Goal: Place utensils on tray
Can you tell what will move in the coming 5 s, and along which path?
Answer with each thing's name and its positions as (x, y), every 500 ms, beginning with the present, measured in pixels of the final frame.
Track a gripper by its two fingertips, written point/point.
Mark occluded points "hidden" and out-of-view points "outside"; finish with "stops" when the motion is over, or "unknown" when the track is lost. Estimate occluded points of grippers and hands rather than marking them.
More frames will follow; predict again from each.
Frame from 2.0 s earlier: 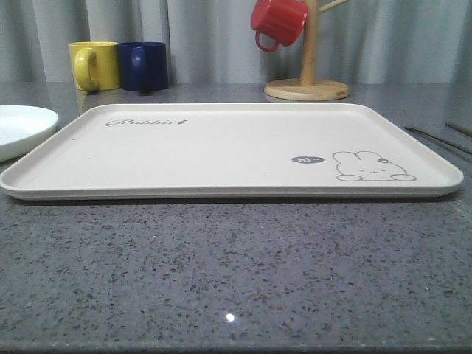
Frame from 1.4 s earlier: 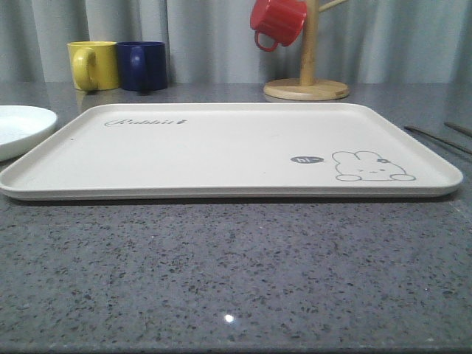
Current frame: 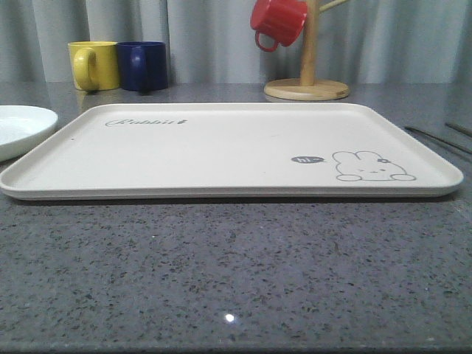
white plate: (22, 131) (22, 131) (22, 131) (22, 131) (24, 131) (35, 76) (46, 21) (92, 75) (139, 129) (148, 139) (148, 139)
robot's left gripper: outside outside outside outside outside outside outside (40, 16)/(41, 15) (57, 69)/(62, 68) (42, 37)/(74, 27) outside

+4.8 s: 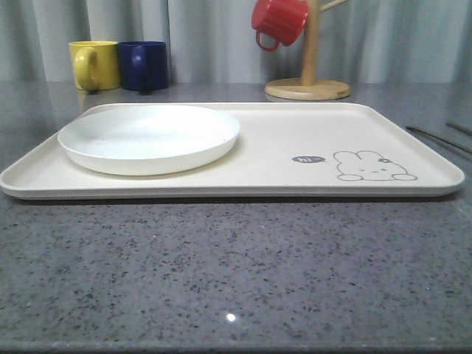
robot's right gripper: outside outside outside outside outside outside outside outside (458, 113)/outside (442, 138)/outside (451, 144)/(460, 145)

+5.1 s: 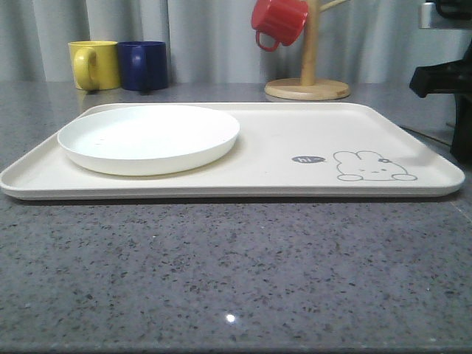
metal fork: (440, 141) (438, 93) (372, 91) (305, 122) (288, 143) (289, 148) stops
pair of metal chopsticks: (459, 129) (459, 129) (459, 129) (459, 129) (459, 129) (459, 129) (459, 129) (459, 129) (459, 129) (459, 129) (457, 113)
robot's right gripper: (451, 144)/(456, 144) (443, 92)/(448, 92) (345, 72)/(351, 73) (282, 109)/(286, 109) (270, 124)/(275, 124) (264, 130)/(283, 132) (287, 52)/(319, 56) (455, 38)/outside outside outside outside

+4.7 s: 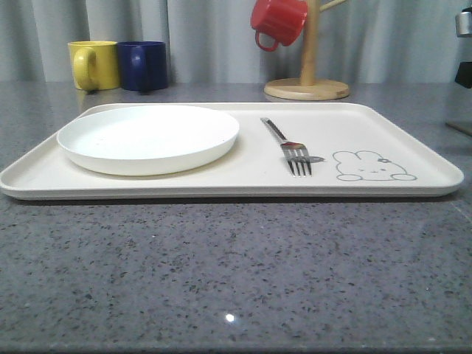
pair of metal chopsticks: (459, 129) (455, 102) (451, 75) (406, 98) (345, 144) (330, 153) stops
robot's right gripper: outside outside outside (351, 72)/(362, 73) (311, 129)/(321, 130) (302, 129)/(328, 131) (383, 50)/(413, 52) outside outside outside outside

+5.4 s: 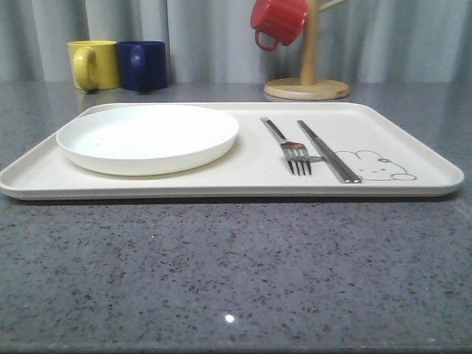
metal spoon: hidden (458, 49) (400, 126) (386, 151) (382, 156) stops
robot's right gripper: outside outside (359, 92)/(365, 93) (348, 131)/(354, 131) (337, 120)/(370, 123) outside outside outside outside outside outside

